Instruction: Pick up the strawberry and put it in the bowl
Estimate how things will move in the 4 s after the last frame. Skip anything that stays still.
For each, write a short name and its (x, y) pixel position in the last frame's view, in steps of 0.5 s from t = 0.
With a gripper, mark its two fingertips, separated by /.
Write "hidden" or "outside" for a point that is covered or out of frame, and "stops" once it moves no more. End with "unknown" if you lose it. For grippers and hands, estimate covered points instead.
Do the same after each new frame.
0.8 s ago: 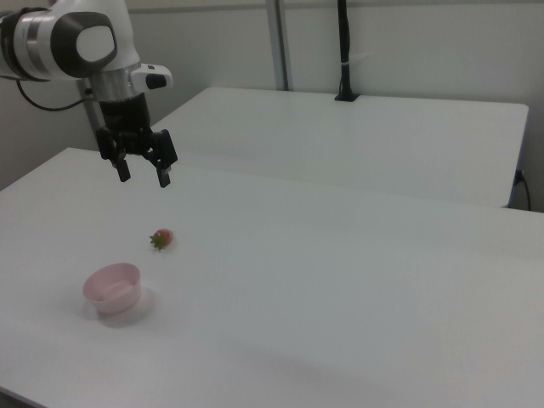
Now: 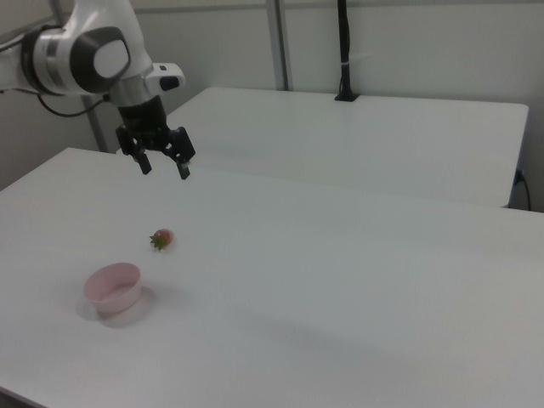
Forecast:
red strawberry: (162, 239) (162, 239) (163, 239) (164, 239) (175, 231) (173, 229) (153, 235) (134, 241) (111, 274)
black robot gripper: (147, 172)/(185, 178) (146, 202)/(182, 207) (150, 223)/(178, 228) (159, 231)/(174, 235) (170, 224)/(186, 228) (169, 222)/(185, 226) (148, 228)/(167, 232) (128, 234)/(148, 239) (105, 266)/(126, 271)

